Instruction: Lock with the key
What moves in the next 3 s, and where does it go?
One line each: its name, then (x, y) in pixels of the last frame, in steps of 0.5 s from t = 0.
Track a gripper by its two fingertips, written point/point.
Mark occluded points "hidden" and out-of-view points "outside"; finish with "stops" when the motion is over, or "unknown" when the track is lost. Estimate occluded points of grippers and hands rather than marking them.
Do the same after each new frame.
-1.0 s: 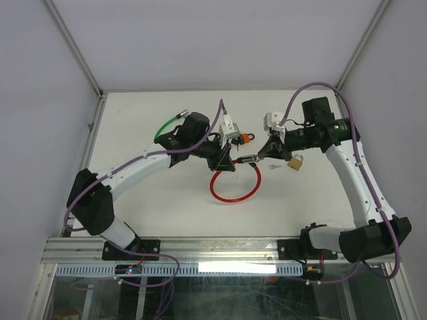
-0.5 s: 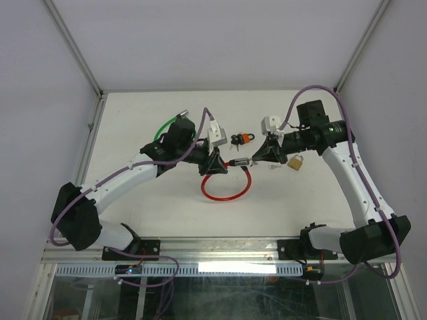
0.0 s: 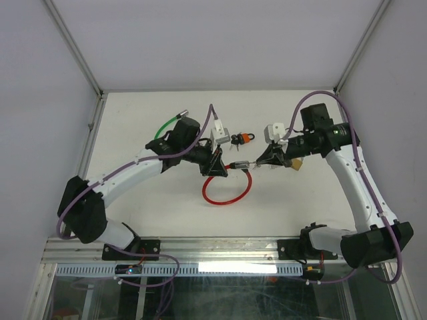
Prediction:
red cable lock: (228, 183) (214, 179) (213, 187) (207, 193) (206, 197) stops
small silver keys: (257, 165) (262, 161) (246, 174) (233, 183) (233, 189) stops
robot's left gripper: (226, 172)/(227, 174) (212, 168)/(214, 170) (204, 170)/(205, 170) (188, 183)/(191, 181) (174, 179)/(188, 173) (169, 140)/(187, 139) (154, 105)/(173, 116)
robot's right gripper: (257, 162)/(257, 162) (265, 157)/(265, 157) (252, 170)/(252, 170) (234, 178)/(234, 178) (233, 183)/(237, 178) (266, 152)/(277, 137) (281, 113)/(303, 92)

